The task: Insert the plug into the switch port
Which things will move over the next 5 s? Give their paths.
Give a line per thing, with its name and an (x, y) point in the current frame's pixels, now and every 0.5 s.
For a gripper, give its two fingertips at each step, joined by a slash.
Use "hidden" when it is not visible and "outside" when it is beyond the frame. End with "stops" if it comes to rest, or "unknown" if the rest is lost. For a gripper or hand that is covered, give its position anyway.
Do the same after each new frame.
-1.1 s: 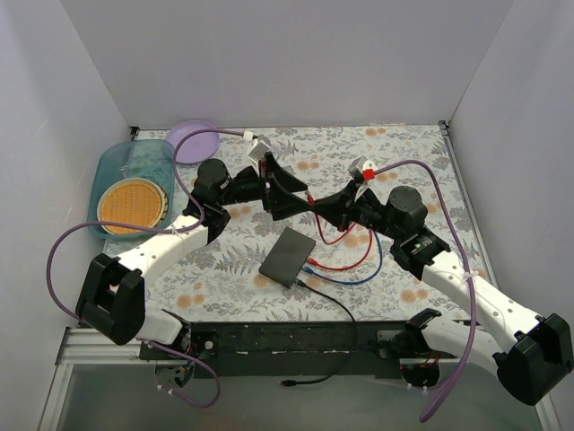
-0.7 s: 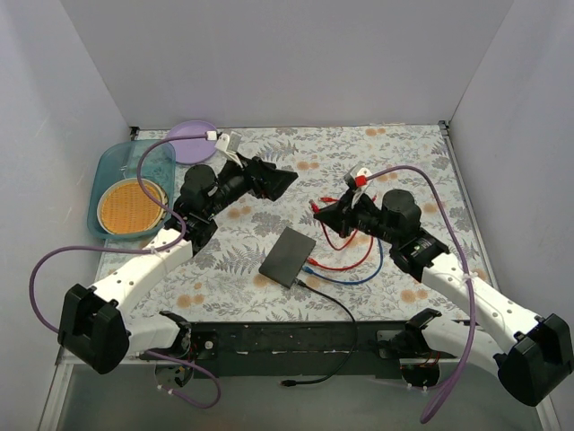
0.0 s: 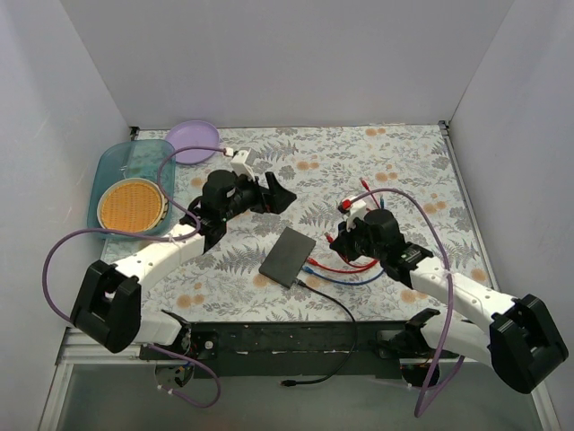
robot's left gripper: (272, 192)/(296, 195) (269, 225)/(292, 225) (269, 232)/(292, 232) (271, 235)/(293, 235) (275, 238)/(295, 238) (278, 239)/(296, 239) (280, 239)/(296, 238) (281, 238)/(293, 237) (281, 238)/(292, 237) (283, 236)/(293, 236) (286, 235)/(297, 236)
robot's right gripper: (333, 243)/(333, 243) (336, 253)/(336, 253) (332, 253)/(332, 253) (326, 257)/(326, 257) stops

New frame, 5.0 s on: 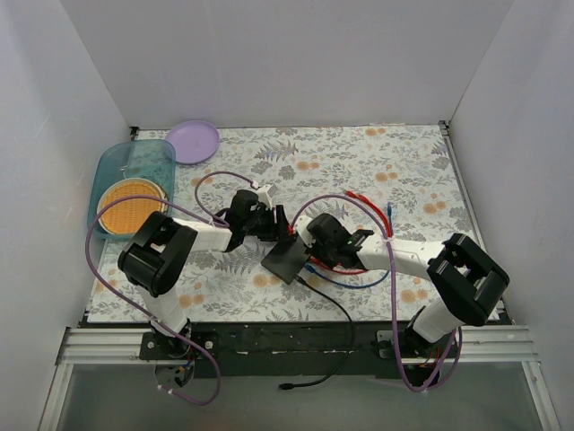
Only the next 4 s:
black power cable: (336, 337) (334, 335) (335, 334) (334, 334) (334, 333) (326, 334) stops
robot's left gripper: (287, 235)/(297, 236) (290, 235)/(300, 235) (292, 235)/(302, 236) (294, 234)/(304, 236) (292, 233)/(308, 235) (276, 231)/(302, 232) (264, 197)/(292, 197) (252, 178)/(281, 181) (250, 192)/(279, 193)
robot's right gripper: (323, 255)/(323, 255) (325, 255)/(325, 255) (326, 254)/(326, 254) (327, 254)/(327, 254) (326, 253)/(326, 253) (314, 251)/(315, 249) (303, 246)/(315, 232) (303, 224)/(325, 206) (317, 214)/(344, 198)

